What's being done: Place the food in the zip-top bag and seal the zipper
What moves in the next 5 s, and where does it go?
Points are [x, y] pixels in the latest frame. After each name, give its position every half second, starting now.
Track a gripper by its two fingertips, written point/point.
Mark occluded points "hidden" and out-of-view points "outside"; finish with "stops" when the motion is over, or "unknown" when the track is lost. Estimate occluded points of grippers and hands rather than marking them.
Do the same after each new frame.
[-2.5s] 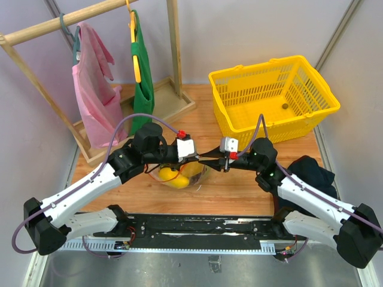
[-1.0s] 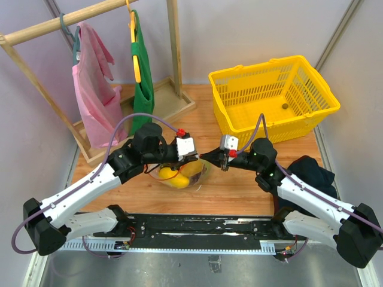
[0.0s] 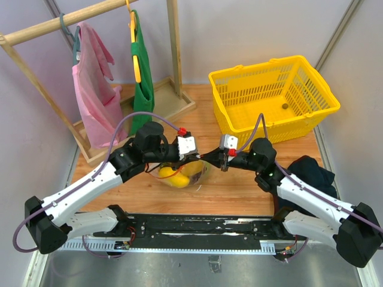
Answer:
robot's right gripper: [199, 156]/[200, 156] [200, 155]/[201, 153] [194, 163]/[196, 153] [196, 155]/[196, 155] [199, 153]/[199, 151] [198, 159]/[199, 152] [197, 159]/[197, 158] [202, 148]/[202, 147] [199, 156]/[200, 150] [196, 160]/[196, 157] [195, 162]/[195, 161]

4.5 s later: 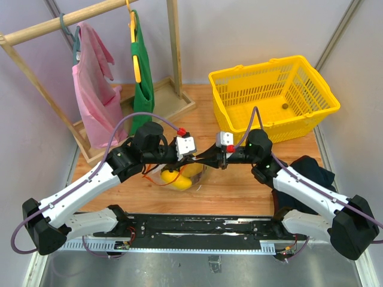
robot's right gripper: [196, 160]/[196, 157] [195, 161]/[195, 161] [195, 161]/[195, 161] [198, 155]/[198, 154] [199, 153]/[199, 152] [194, 161]/[194, 155] [196, 153]/[196, 153] [211, 140]/[211, 140] [199, 162]/[202, 143] [193, 163]/[192, 149] [192, 157]/[192, 157]

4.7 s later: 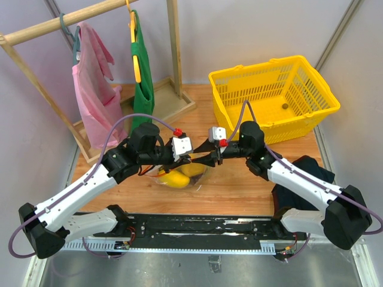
clear zip-top bag of toy food with orange zipper: [179, 170] [183, 170] [189, 167] [195, 163] [208, 162] [210, 162] [204, 157] [195, 153] [196, 158] [202, 175] [207, 187]
robot's left gripper: [191, 160]/[191, 161] [191, 157]/[191, 159] [190, 156]/[191, 157] [185, 155]/[185, 156] [180, 159]/[180, 160] [180, 158]/[180, 159] [174, 148]/[174, 149] [167, 142]/[168, 143] [169, 156]/[171, 157] [156, 152]/[167, 161] [130, 144]/[148, 151]
robot's right gripper: [191, 161]/[191, 153] [196, 154]/[196, 153] [206, 145]/[206, 145] [218, 140]/[218, 140] [233, 139]/[234, 138] [238, 139]/[238, 139] [233, 136]/[233, 136] [219, 132]/[219, 132] [222, 149]/[225, 146] [226, 157]/[241, 144] [264, 145]/[290, 138]

